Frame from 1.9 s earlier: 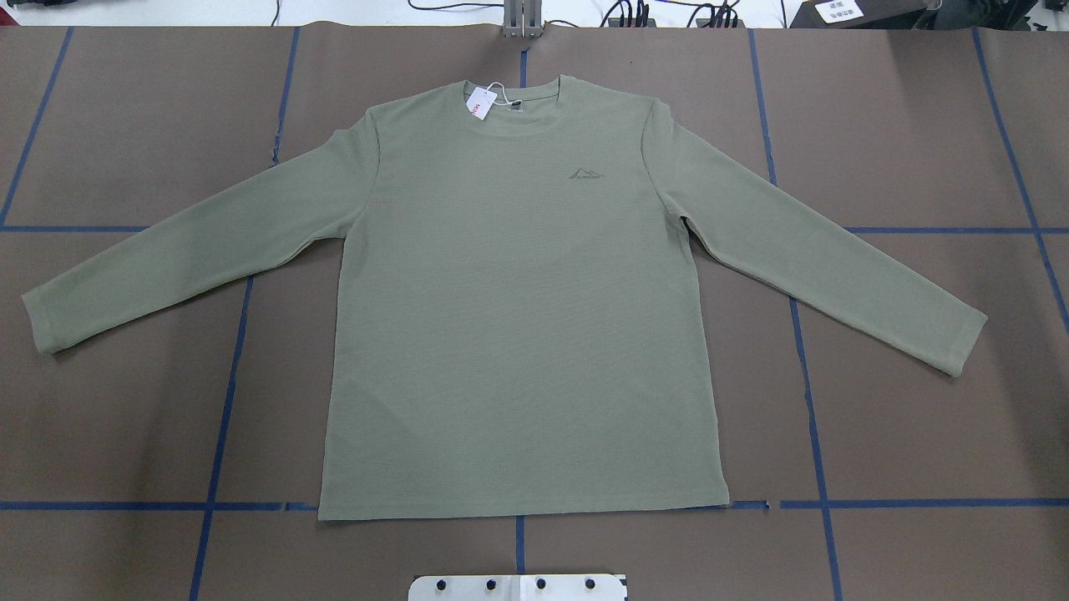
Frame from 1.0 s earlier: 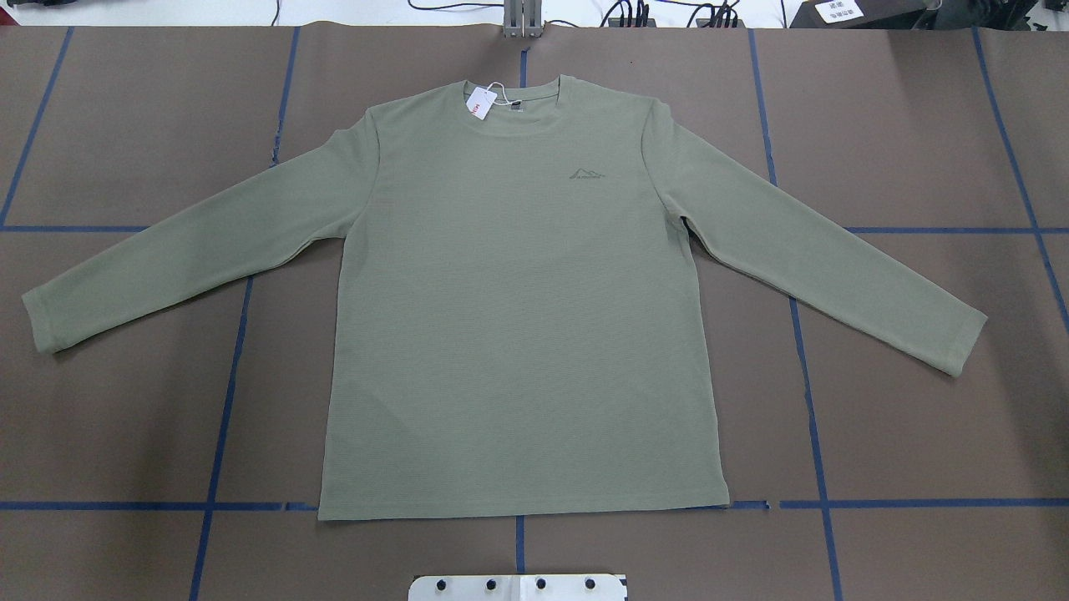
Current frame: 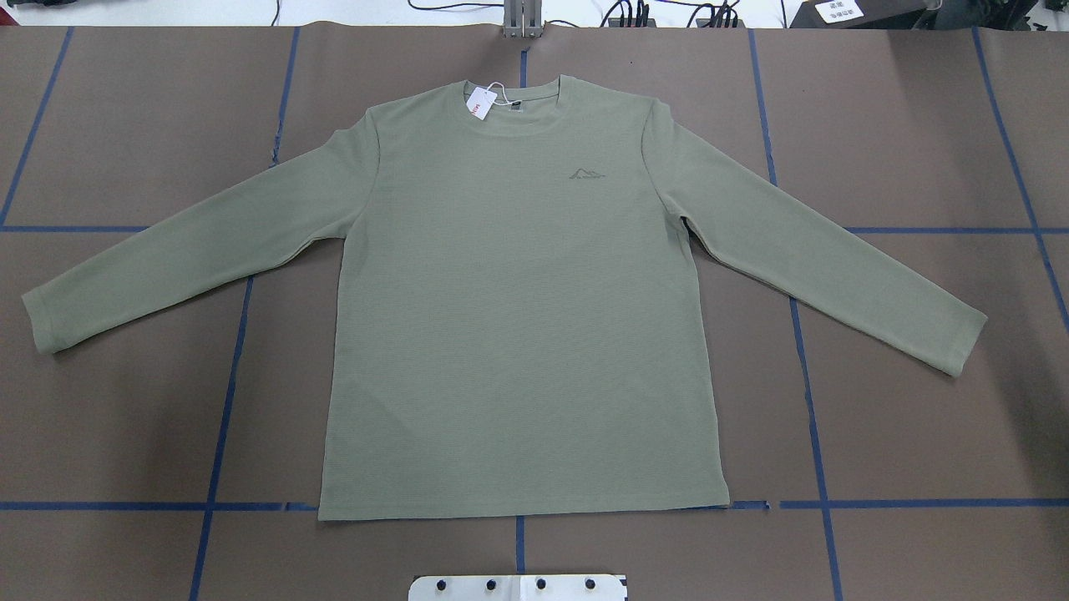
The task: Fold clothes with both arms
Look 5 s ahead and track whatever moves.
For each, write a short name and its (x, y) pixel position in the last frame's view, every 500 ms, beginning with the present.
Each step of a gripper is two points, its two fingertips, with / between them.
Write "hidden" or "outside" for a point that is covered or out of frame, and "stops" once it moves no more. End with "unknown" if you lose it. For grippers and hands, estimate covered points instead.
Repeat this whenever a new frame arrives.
robot's right gripper: outside (1007, 284)/(1060, 276) (958, 318)/(1013, 311) (955, 337)/(1010, 330) (953, 344)/(1007, 337) (942, 350)/(996, 341) (945, 352)/(982, 346) (952, 350)/(965, 348) (954, 342)/(959, 342) (929, 311)/(931, 310) (827, 207)/(829, 207)

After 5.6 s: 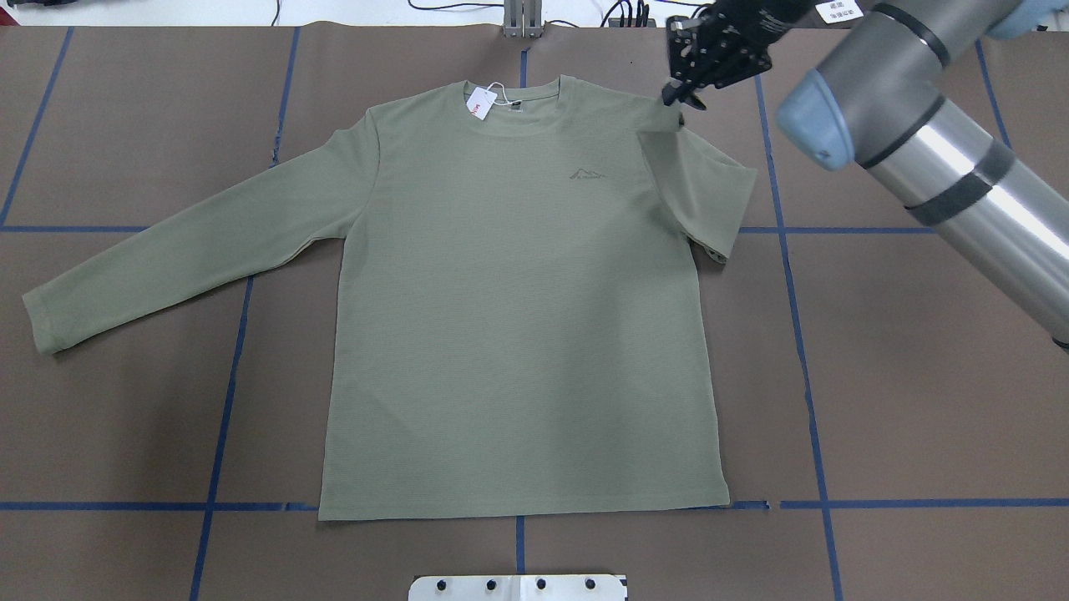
robot's left gripper: outside outside outside outside outside outside outside outside/(33, 217) (2, 281)/(63, 269) (6, 308)/(68, 294) (2, 317)/(64, 303)
robot's right gripper: (658, 100)/(661, 101) (468, 153)/(472, 153) (397, 209)/(401, 208) (370, 229)/(374, 228) (346, 237)/(356, 235) (310, 247)/(362, 237) (335, 238)/(406, 230) (506, 205)/(576, 204) (688, 185)/(759, 180) (752, 196)/(822, 188) (757, 200)/(827, 192)

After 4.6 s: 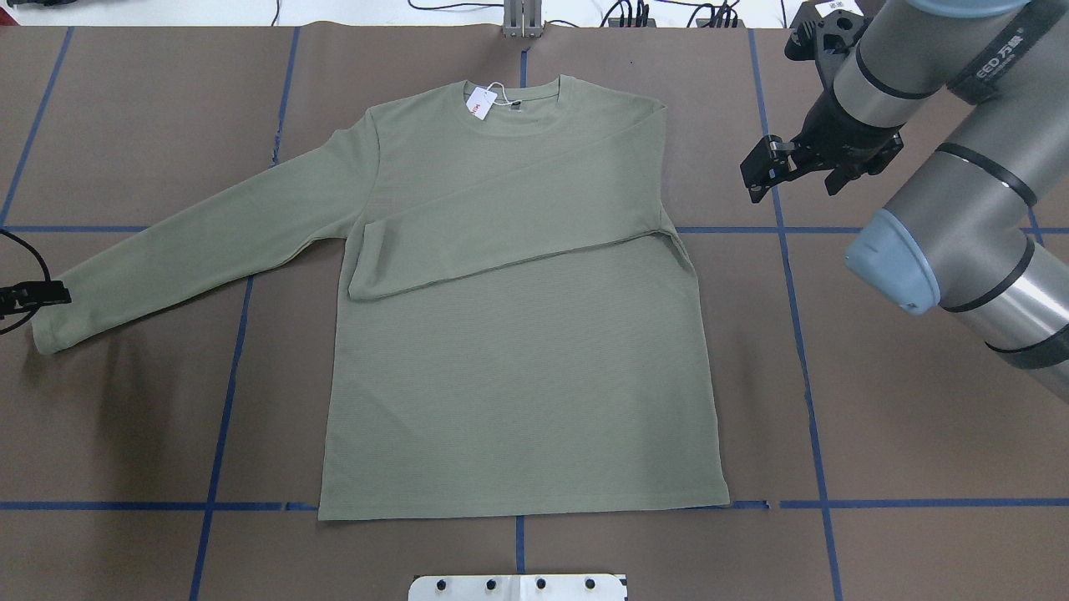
green long-sleeve shirt: (478, 297) (478, 297) (478, 297) (478, 297) (478, 297) (479, 297) (483, 297) (495, 297) (507, 297) (519, 304) (519, 305)
robot's left gripper: (5, 311)/(67, 296) (2, 318)/(64, 303) (7, 322)/(67, 307) (24, 325)/(69, 312) (42, 320)/(67, 313) (57, 320)/(58, 319) (126, 289)/(127, 289) (257, 200)/(259, 199) (388, 111)/(389, 110) (560, 133)/(562, 132) (597, 174)/(599, 173)
robot's right gripper: (754, 197)/(824, 190) (758, 200)/(828, 192) (757, 199)/(827, 191) (757, 199)/(827, 191) (759, 200)/(829, 192) (762, 201)/(832, 193) (787, 211)/(858, 203) (855, 221)/(926, 214) (884, 223)/(955, 220) stops

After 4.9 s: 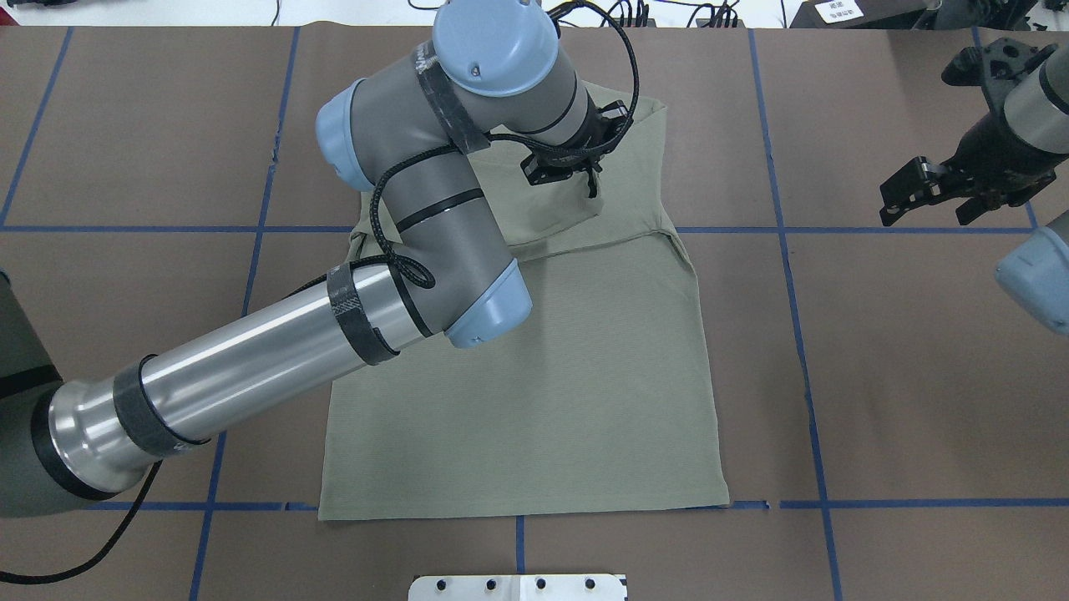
robot's left gripper: (593, 167)/(594, 166) (648, 221)/(651, 219) (649, 257)/(703, 225) (572, 243)/(634, 218) (424, 244)/(490, 233) (326, 260)/(396, 254) (315, 262)/(385, 257) stops
robot's right gripper: (885, 220)/(956, 219) (881, 219)/(952, 218) (876, 218)/(947, 217) (831, 227)/(899, 229) (748, 295)/(816, 299) (679, 396)/(746, 401) (684, 446)/(748, 448) (690, 469)/(755, 470) (689, 486)/(749, 486) (694, 490)/(743, 490) (711, 491)/(726, 491)

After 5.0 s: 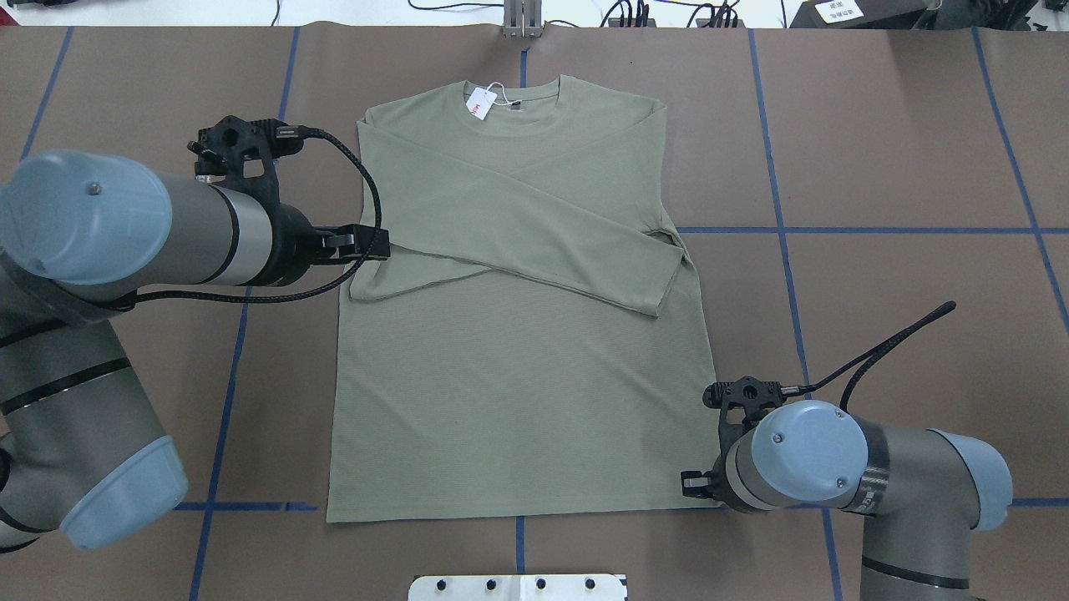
green long-sleeve shirt: (521, 305) (521, 305) (519, 305) (519, 305) (519, 305) (519, 305) (519, 305) (519, 306) (517, 310) (515, 314) (517, 341)
robot's left gripper: (312, 257)/(382, 250) (307, 259)/(378, 252) (289, 325)/(357, 311) (318, 451)/(384, 428) (308, 477)/(373, 455) (313, 503)/(374, 482) (319, 508)/(371, 490) (332, 505)/(358, 496) (340, 503)/(351, 500) (327, 510)/(331, 509) (315, 539)/(319, 538)
robot's right gripper: (712, 491)/(725, 491) (709, 490)/(712, 490) (698, 491)/(702, 491) (696, 479)/(699, 479) (694, 473)/(698, 473) (693, 471)/(697, 471) (694, 467)/(698, 467) (695, 463)/(699, 463) (696, 462)/(699, 462) (700, 465)/(704, 465) (724, 504)/(728, 504)

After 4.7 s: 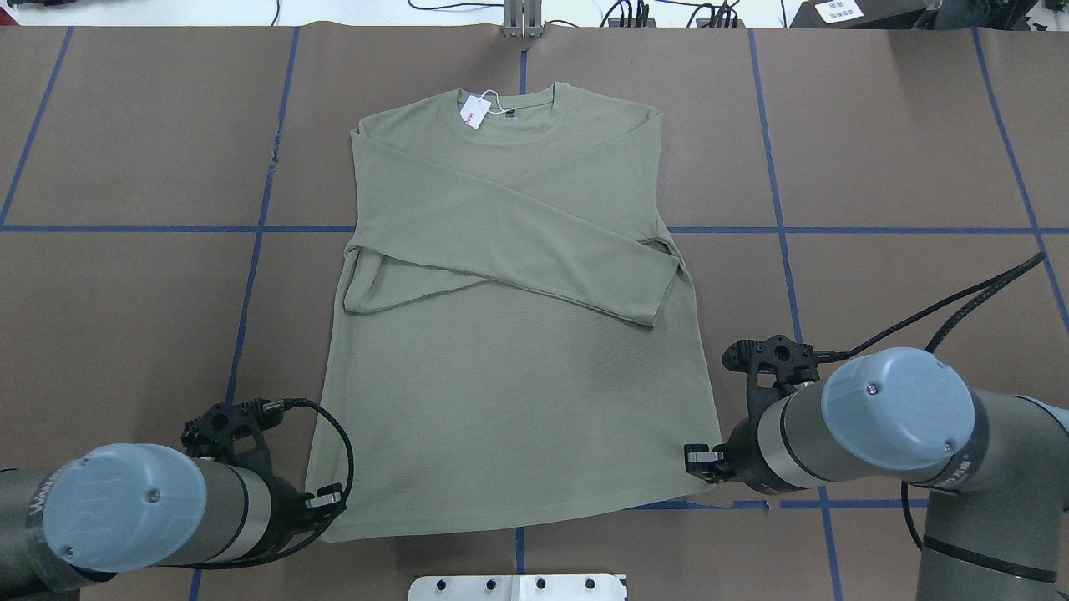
green long-sleeve shirt: (515, 316) (518, 363) (521, 397) (519, 384) (516, 324) (516, 305) (516, 292) (512, 286) stops
robot's left gripper: (318, 519)/(321, 518) (312, 574)/(316, 573) outside (313, 544)/(317, 543) (306, 406)/(310, 405) (317, 313)/(321, 312) (334, 244)/(337, 243) (327, 215)/(330, 214) (326, 206)/(329, 205) stops
robot's right gripper: (708, 474)/(712, 474) (742, 540)/(746, 541) (763, 583)/(767, 583) (738, 491)/(742, 491) (708, 369)/(711, 370) (694, 273)/(697, 273) (685, 235)/(688, 236) (679, 215)/(682, 215) (674, 194)/(677, 195) (673, 178)/(676, 179) (669, 170)/(672, 171)

